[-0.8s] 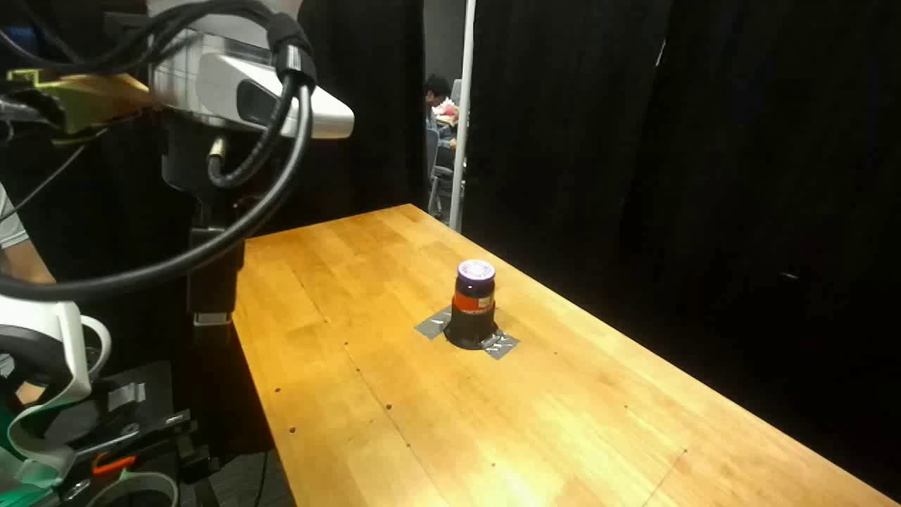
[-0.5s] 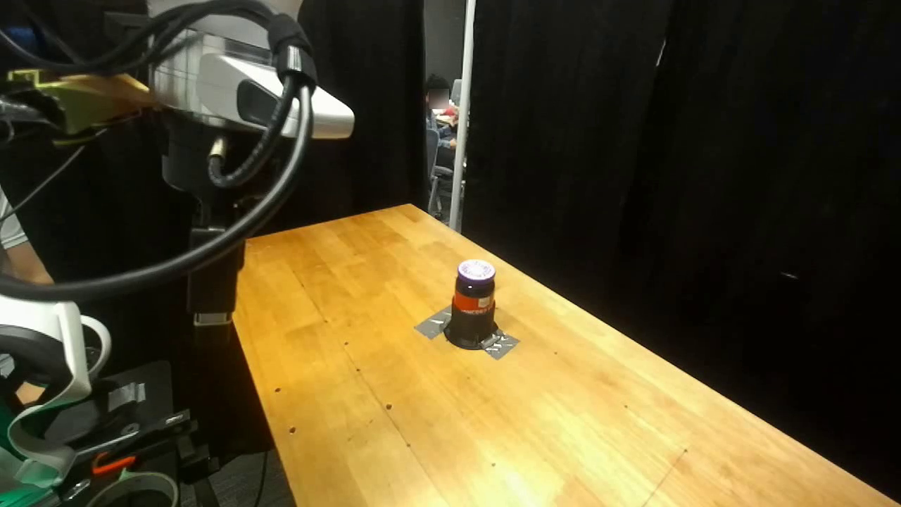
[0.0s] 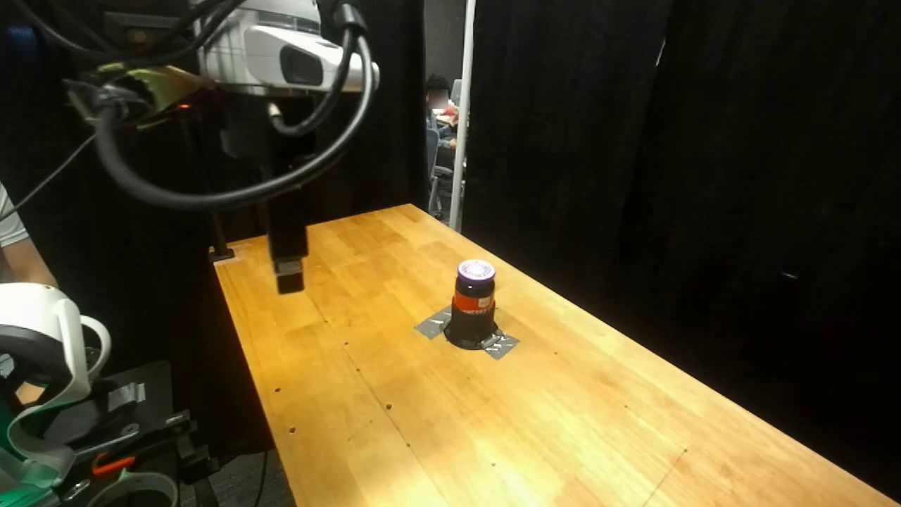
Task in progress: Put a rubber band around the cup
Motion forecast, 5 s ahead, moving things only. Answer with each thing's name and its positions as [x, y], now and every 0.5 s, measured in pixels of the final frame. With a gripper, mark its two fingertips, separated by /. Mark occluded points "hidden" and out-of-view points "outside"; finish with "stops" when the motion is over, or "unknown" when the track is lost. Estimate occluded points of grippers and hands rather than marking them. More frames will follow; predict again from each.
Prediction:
thin rubber band: [287, 266] [385, 217] [441, 216] [475, 240] [488, 261] [479, 276] [470, 279] [461, 286] stops
gripper: [288, 293]/[279, 254] [411, 212]/[383, 195] [472, 241]/[443, 220] [496, 264]/[468, 241] [503, 281]/[477, 258] [496, 299]/[473, 275] [480, 300]/[456, 273] [468, 311]/[444, 282] [455, 315]/[438, 293] [443, 304]/[440, 299] [451, 300]/[449, 297]

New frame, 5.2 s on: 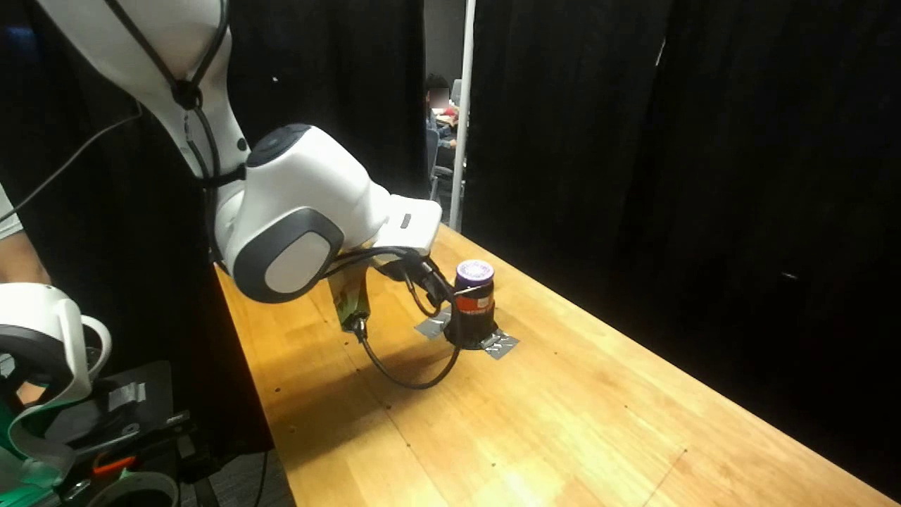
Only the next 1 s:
gripper: [451, 296]/[450, 294] [426, 284]/[425, 282] [427, 274]/[425, 272]

